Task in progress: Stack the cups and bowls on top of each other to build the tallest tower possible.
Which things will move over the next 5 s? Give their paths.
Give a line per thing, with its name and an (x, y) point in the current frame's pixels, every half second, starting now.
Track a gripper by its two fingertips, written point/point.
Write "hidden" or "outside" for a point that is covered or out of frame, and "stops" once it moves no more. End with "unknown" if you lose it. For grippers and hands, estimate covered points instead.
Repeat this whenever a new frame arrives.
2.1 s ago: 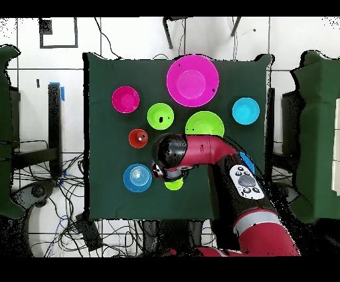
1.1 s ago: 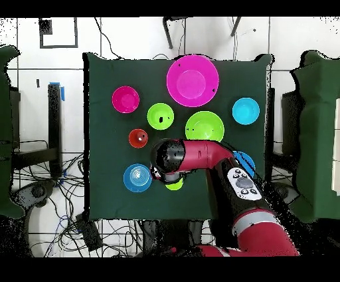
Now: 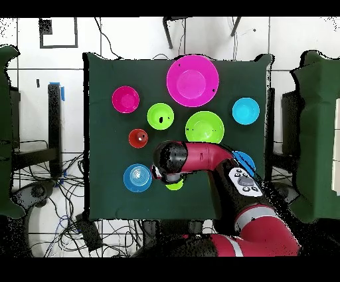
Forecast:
gripper: (160, 175)/(170, 173) (161, 175)/(171, 174) (161, 177)/(171, 175) (160, 182)/(170, 180) (160, 185)/(170, 184) (159, 188)/(169, 187) (160, 194)/(169, 192) (161, 195)/(170, 193) (161, 195)/(171, 193) (160, 195)/(170, 193) (157, 196)/(166, 194)

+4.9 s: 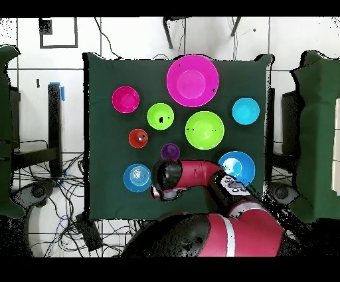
gripper: (158, 195)/(168, 194) (157, 196)/(167, 194) (158, 196)/(167, 194) (158, 195)/(167, 193) (158, 195)/(167, 193) (163, 193)/(164, 193) (163, 193)/(164, 193) (163, 193)/(164, 192) (164, 190)/(164, 190) (161, 189)/(161, 189) (160, 189)/(160, 189)

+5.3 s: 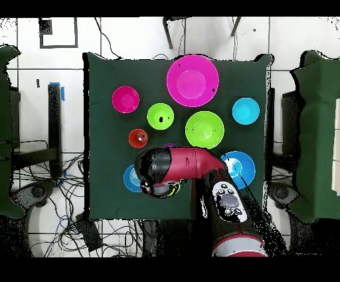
small green cup: (169, 187) (170, 188) (168, 190) (167, 187) (168, 184) (170, 182) (173, 181) (175, 184) (173, 183) (169, 180) (165, 175)
gripper: (160, 189)/(160, 189) (160, 191)/(160, 191) (157, 193)/(157, 193) (157, 190)/(157, 190) (158, 187)/(158, 187) (161, 184)/(161, 184) (163, 184)/(163, 184) (164, 187)/(164, 187) (164, 187)/(164, 187) (158, 183)/(158, 183) (154, 179)/(154, 179)

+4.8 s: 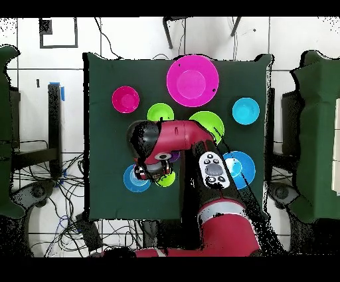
small green cup: (165, 177) (164, 173) (165, 172) (166, 170) (167, 167) (168, 162) (169, 157) (169, 155) (171, 156) (173, 154) (175, 152)
gripper: (155, 181)/(155, 181) (154, 176)/(154, 176) (155, 176)/(155, 176) (156, 174)/(156, 174) (156, 171)/(156, 171) (158, 165)/(158, 165) (159, 159)/(159, 159) (159, 158)/(159, 158) (161, 159)/(161, 159) (162, 158)/(162, 158) (164, 155)/(164, 155)

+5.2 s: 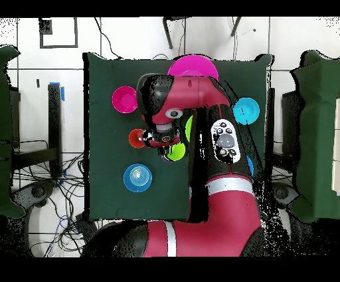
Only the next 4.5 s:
gripper: (164, 154)/(164, 154) (165, 154)/(165, 154) (165, 154)/(165, 154) (164, 154)/(164, 154) (163, 152)/(163, 152) (161, 152)/(161, 152) (161, 152)/(161, 152) (167, 149)/(167, 149) (175, 150)/(175, 150) (174, 158)/(174, 158)

